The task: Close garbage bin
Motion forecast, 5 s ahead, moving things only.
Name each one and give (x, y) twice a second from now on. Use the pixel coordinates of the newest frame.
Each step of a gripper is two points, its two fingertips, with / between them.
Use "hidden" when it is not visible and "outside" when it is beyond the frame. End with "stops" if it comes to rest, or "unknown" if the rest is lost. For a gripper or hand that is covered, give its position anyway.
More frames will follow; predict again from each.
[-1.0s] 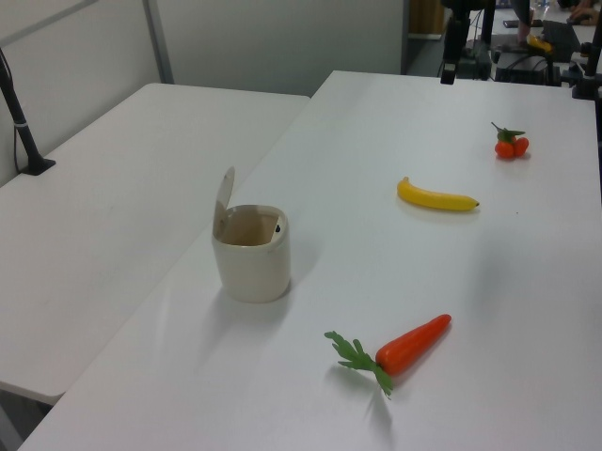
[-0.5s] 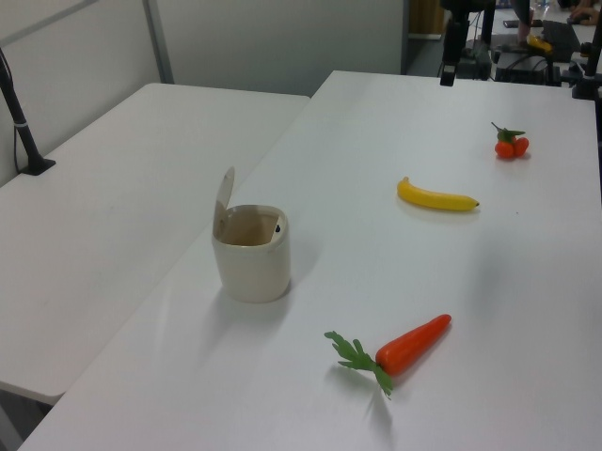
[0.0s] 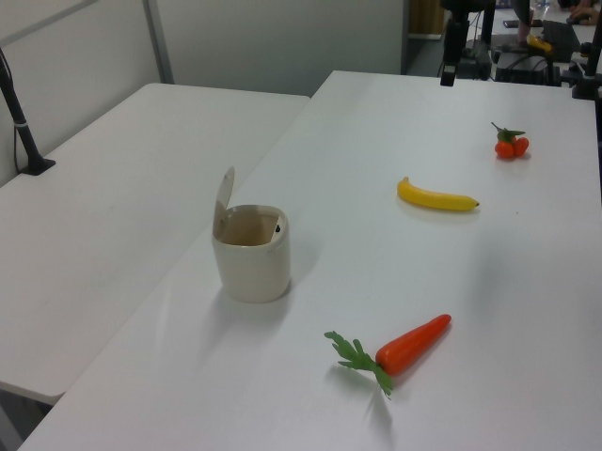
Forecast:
gripper: (450, 71)/(446, 86) (438, 85)/(436, 89) (424, 92)/(424, 92) (363, 87)/(363, 87) (282, 100)/(282, 100) (244, 130)/(244, 131) (223, 145)/(223, 145) (215, 164)/(215, 164) (216, 170)/(216, 170) (224, 181)/(224, 181) (240, 199)/(240, 199)

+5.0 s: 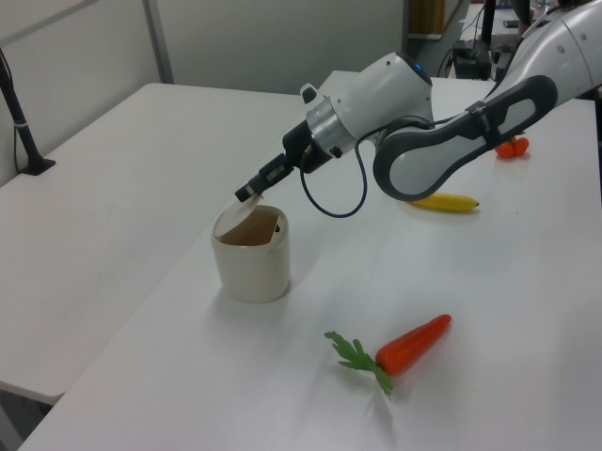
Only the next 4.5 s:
gripper: (239, 198)/(239, 198) (256, 212)/(256, 212) (259, 219)/(259, 219) (261, 226)/(261, 226) (264, 233)/(264, 233) (266, 229)/(266, 229) (328, 173)/(324, 179) (417, 107)/(399, 124) (474, 63)/(459, 77) (454, 55)/(444, 67)

